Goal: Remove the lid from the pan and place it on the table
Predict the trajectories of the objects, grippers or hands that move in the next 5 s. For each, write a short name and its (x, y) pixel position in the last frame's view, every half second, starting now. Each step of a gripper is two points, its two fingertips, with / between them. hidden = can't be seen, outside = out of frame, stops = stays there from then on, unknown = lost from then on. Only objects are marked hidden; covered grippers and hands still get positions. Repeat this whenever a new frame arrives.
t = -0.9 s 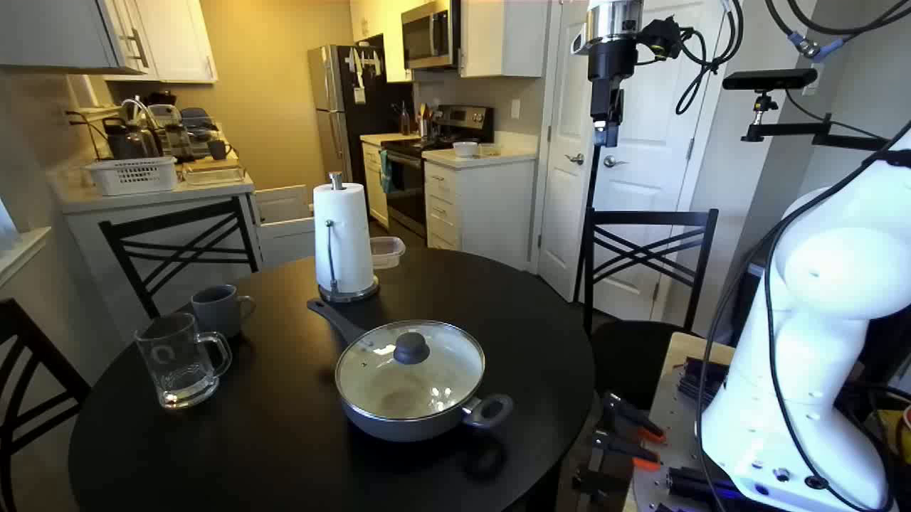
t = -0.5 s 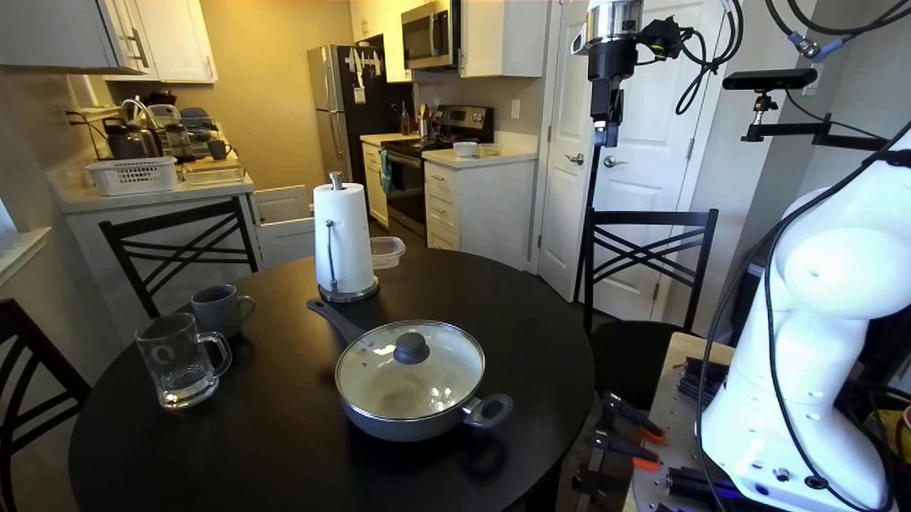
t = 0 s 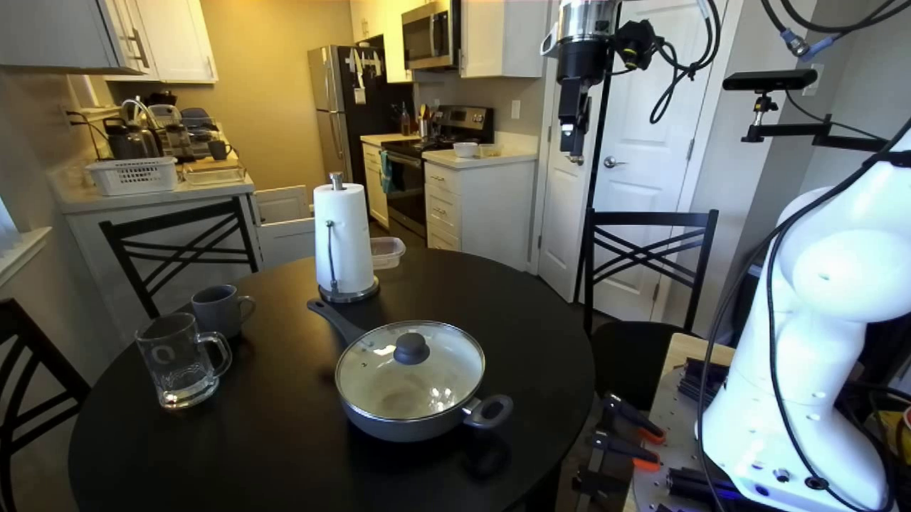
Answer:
gripper: (577, 156)/(568, 152) (476, 208)/(455, 216) (441, 250)/(420, 275) (450, 294)/(431, 326) (456, 324)/(433, 354) (445, 328)/(415, 353) (436, 339)/(407, 364) (436, 331)/(404, 355) (435, 336)/(402, 360) (430, 332)/(395, 356) (429, 335)/(394, 358)

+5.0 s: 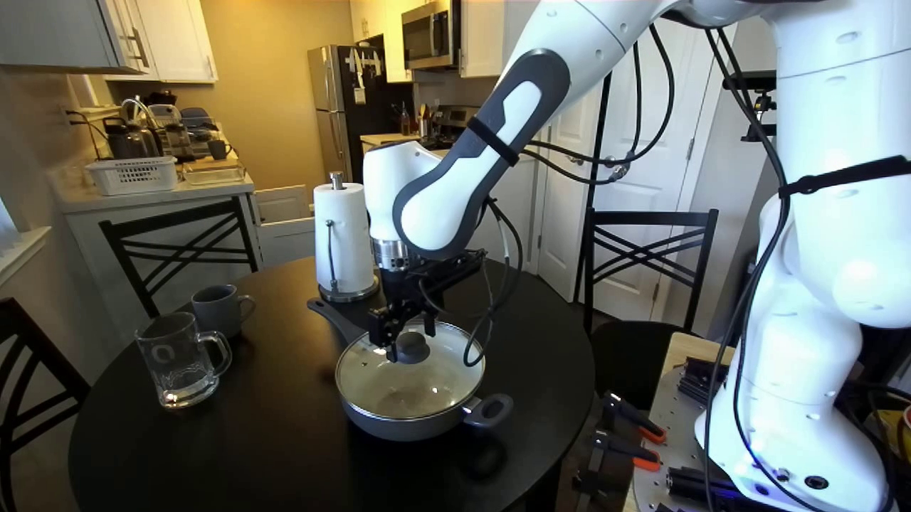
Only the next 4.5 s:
glass lid with gray knob: (410, 368) (409, 368) (406, 362) (402, 337) (427, 311) (459, 304) (491, 303) (498, 314) (500, 324) (500, 324)
gripper: (429, 335)/(394, 358) (421, 342)/(399, 356) (421, 339)/(398, 352) (414, 312)/(391, 322) (436, 294)/(414, 302) (479, 270)/(457, 272) (504, 285)/(484, 288) (510, 301)/(489, 305) (513, 296)/(482, 303) (510, 290)/(476, 297)

